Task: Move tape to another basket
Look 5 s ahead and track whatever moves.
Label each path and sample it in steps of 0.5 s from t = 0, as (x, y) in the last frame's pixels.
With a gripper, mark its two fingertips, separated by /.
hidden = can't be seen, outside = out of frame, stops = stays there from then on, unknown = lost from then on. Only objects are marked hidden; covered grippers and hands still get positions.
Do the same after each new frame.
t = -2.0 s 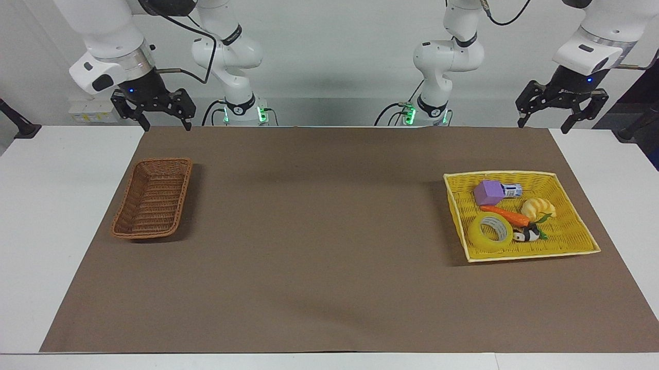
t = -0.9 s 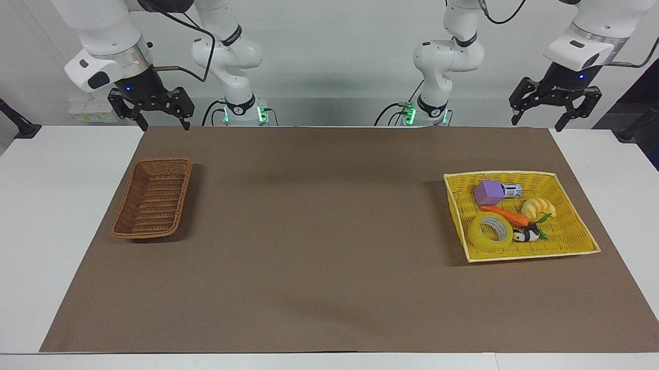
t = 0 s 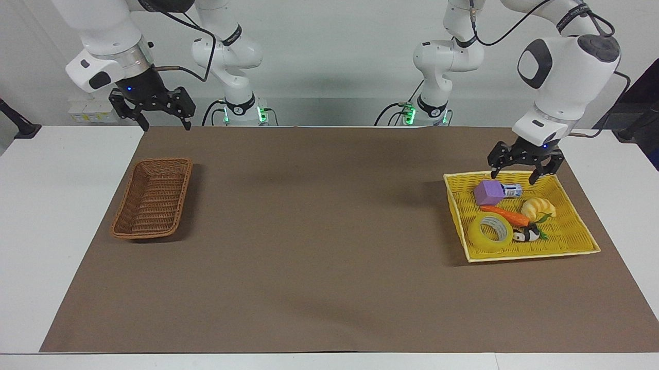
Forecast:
yellow tape roll: (490, 232) (490, 232) (490, 232) (491, 232) (488, 225) (452, 209) (402, 207) (372, 201) (347, 196) stops
robot's left gripper: (496, 176)/(531, 181) (489, 204)/(520, 208) (498, 228)/(526, 230) (505, 234)/(513, 234) (511, 225)/(518, 226) (461, 210)/(468, 210) (417, 208)/(423, 208) (383, 201)/(389, 201) (359, 197)/(365, 197) stops
robot's right gripper: (148, 128)/(187, 127) (148, 128)/(187, 128) (150, 131)/(189, 132) (155, 132)/(193, 132) (175, 136)/(209, 132) (205, 149)/(236, 142) (246, 174)/(273, 164) (285, 189)/(312, 176) (305, 194)/(331, 182) (312, 201)/(337, 191) (324, 199)/(339, 193)

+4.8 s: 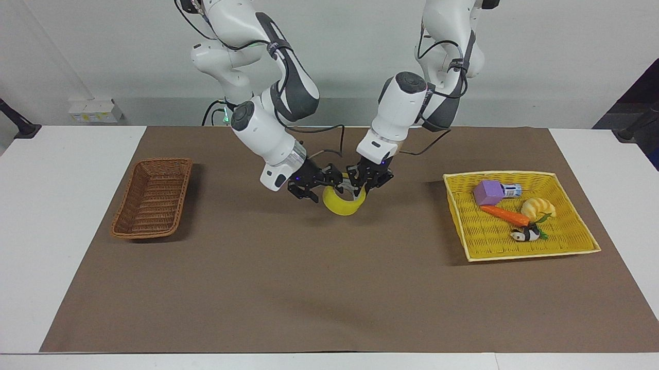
yellow tape roll: (344, 195) (342, 194) (339, 192) (336, 187) (318, 186) (277, 190) (215, 184) (164, 177) (146, 177) (148, 186) (148, 186)
robot's left gripper: (356, 196)/(363, 196) (354, 194)/(360, 195) (352, 193)/(358, 193) (348, 193)/(363, 193) (356, 194)/(384, 195) (415, 189)/(446, 191) (476, 165)/(514, 170) (499, 140)/(540, 146) (506, 140)/(546, 145) stops
robot's right gripper: (317, 200)/(341, 191) (327, 198)/(336, 195) (329, 196)/(331, 195) (326, 191)/(329, 190) (312, 189)/(314, 188) (267, 193)/(269, 192) (201, 185)/(203, 185) (151, 177)/(153, 177) (132, 177)/(134, 177) (124, 181)/(145, 182) (123, 186)/(156, 188)

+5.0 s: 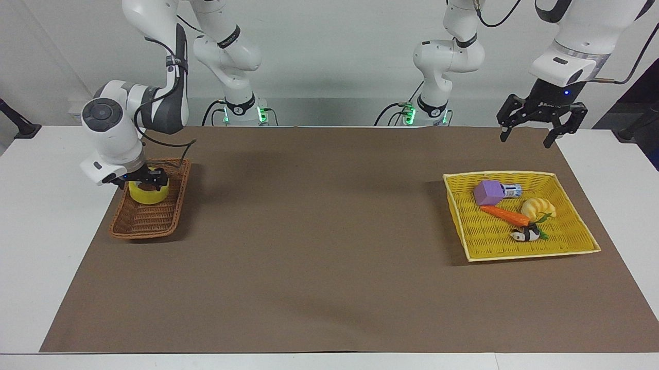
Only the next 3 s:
robot's right gripper: (125, 187)/(158, 189) (120, 190)/(156, 191) (136, 159)/(175, 161) (139, 138)/(179, 139) stops

